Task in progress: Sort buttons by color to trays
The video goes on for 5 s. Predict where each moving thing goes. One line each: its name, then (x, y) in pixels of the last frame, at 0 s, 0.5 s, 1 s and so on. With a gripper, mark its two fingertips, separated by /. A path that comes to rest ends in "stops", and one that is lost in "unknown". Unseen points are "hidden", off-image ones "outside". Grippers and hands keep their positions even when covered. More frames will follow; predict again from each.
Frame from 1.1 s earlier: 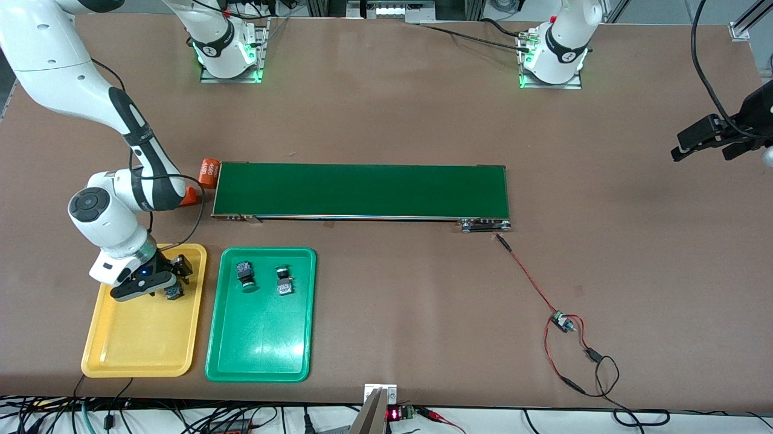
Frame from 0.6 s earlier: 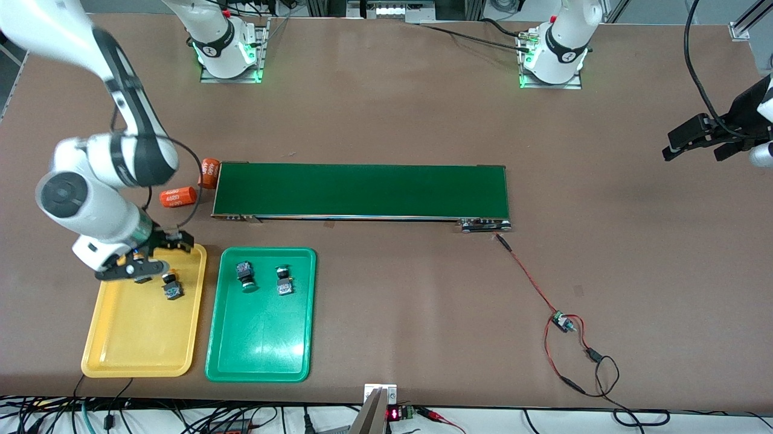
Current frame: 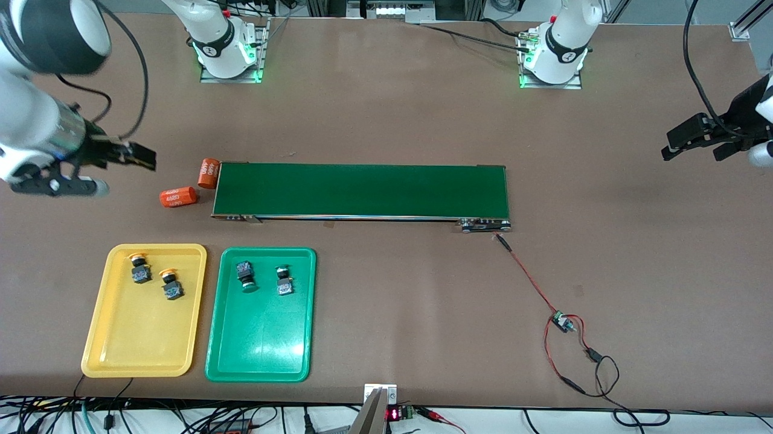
robot's left gripper: (665, 156)/(713, 157) (671, 156)/(719, 156) (669, 153)/(718, 154) (672, 154)/(720, 153) (676, 154)/(725, 153) stops
robot's right gripper: (108, 165)/(152, 167) (79, 118)/(129, 122) (71, 111)/(121, 116) (84, 130)/(130, 134) (63, 125)/(111, 127) (63, 125)/(111, 126) (65, 111)/(114, 112) (63, 101)/(114, 101) (53, 113)/(102, 115) (63, 126)/(110, 129) (62, 131)/(109, 133)

